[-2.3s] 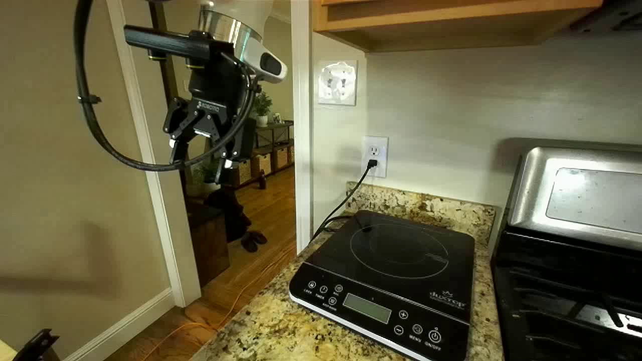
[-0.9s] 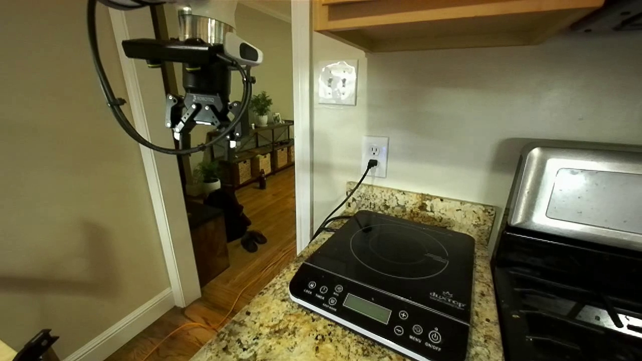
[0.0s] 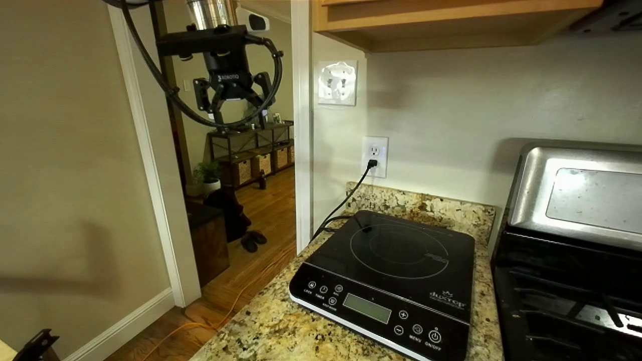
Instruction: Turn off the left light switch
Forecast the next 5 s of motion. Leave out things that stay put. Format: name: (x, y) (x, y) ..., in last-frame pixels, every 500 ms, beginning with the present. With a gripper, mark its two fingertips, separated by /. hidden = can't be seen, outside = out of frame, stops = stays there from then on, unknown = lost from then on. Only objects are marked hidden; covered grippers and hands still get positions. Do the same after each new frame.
gripper: (263, 128)/(224, 131) (251, 134)/(219, 128) (251, 131)/(229, 117) (250, 131)/(228, 116) (264, 123)/(250, 103) (275, 110)/(266, 87) (279, 106)/(273, 81) (294, 105)/(296, 75) (313, 98)/(318, 67) (312, 99)/(318, 68) (319, 98)/(324, 68)

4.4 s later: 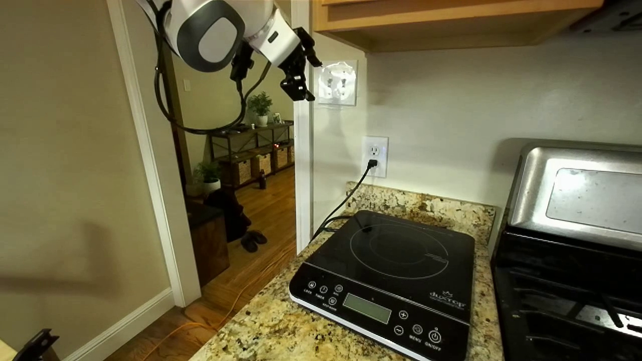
gripper: (312, 98)/(317, 67) (317, 99)/(322, 68) (323, 100)/(329, 72) (320, 104)/(326, 77) (318, 101)/(324, 74) (328, 106)/(335, 79) (327, 106)/(334, 80) (320, 103)/(326, 77) (318, 102)/(324, 77) (320, 102)/(326, 76) (324, 103)/(331, 77)

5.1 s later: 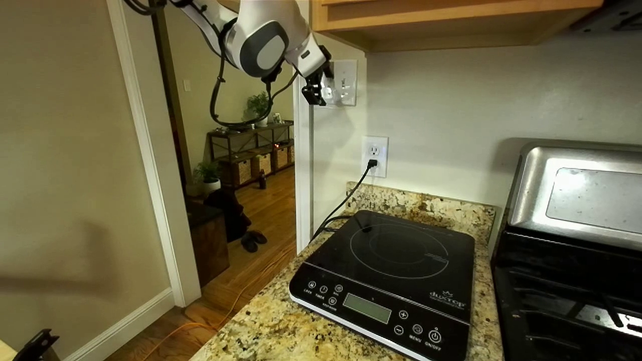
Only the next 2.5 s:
gripper: (324, 104)/(331, 78) (324, 107)/(330, 82) (325, 135)/(332, 112) (296, 131)/(304, 112) (251, 122)/(263, 113) (239, 126)/(252, 119)

